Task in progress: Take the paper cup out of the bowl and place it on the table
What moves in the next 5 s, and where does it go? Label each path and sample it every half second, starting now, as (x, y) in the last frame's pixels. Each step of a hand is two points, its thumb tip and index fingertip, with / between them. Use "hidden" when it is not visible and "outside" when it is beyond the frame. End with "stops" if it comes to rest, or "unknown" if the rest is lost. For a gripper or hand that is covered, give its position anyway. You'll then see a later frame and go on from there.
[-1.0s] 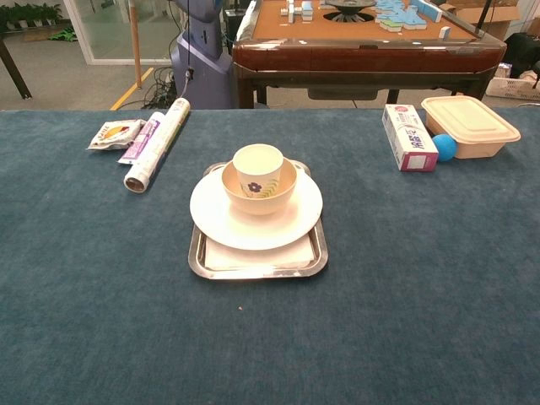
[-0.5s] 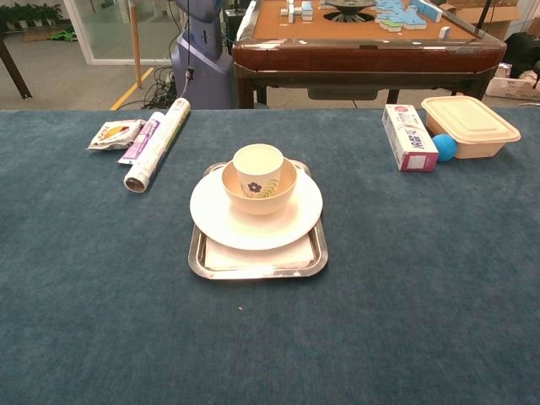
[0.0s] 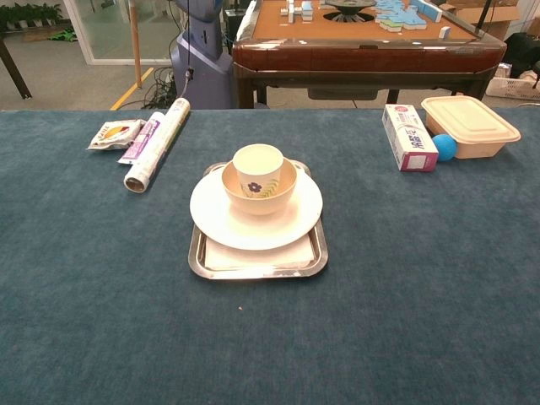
white paper cup with flower print: (259, 175) (259, 175) (259, 175) (259, 175) (259, 175) (259, 175) (259, 175) (259, 175) (259, 175) (254, 159) (273, 132)
robot hand: outside (522, 159)/(485, 89) (456, 157)/(420, 93) (379, 159)/(343, 102) (326, 167)/(293, 113) (281, 180)/(250, 127) (270, 184)/(240, 132) (263, 189)/(242, 153) (262, 186)/(247, 154) (257, 168)/(242, 134) (278, 143)/(258, 105)

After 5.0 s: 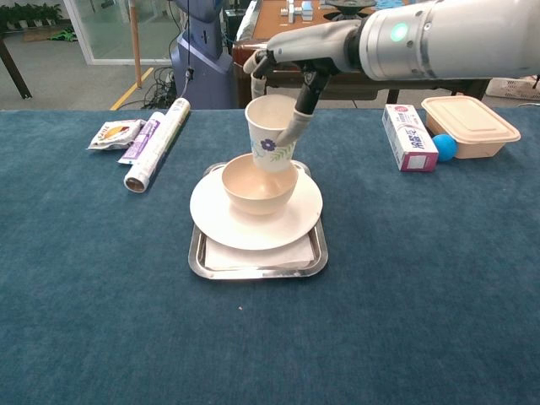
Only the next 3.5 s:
white paper cup with flower print: (273, 132) (356, 149) (377, 186) (372, 213) (376, 214) stops
robot hand: (278, 143)/(258, 105) (364, 161)/(338, 121) (386, 199)/(359, 160) (381, 226)/(354, 187) (393, 218)/(348, 167) (434, 184)/(384, 114) (484, 164)/(439, 79) outside

